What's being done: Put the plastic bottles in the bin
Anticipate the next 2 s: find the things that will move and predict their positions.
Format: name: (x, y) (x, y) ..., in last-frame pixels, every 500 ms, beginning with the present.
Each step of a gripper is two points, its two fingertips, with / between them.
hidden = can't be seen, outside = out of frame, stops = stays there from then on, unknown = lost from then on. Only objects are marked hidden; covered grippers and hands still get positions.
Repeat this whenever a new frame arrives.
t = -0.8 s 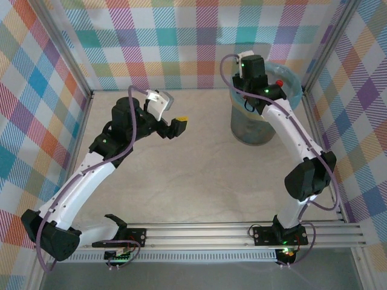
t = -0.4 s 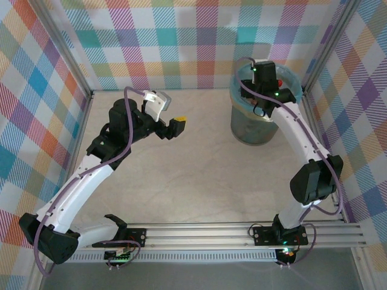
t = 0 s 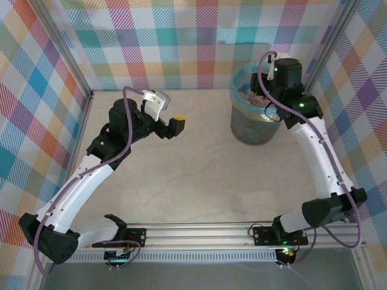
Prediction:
robot's left gripper: (167, 103)/(185, 117) (157, 103)/(176, 112) (121, 121)/(143, 121) (119, 149)/(137, 147) (127, 144)/(145, 144)
robot's right gripper: (257, 77)/(272, 78) (253, 81)/(258, 82) (273, 100)/(293, 102) (256, 159)/(274, 158) (251, 146)/(267, 143)

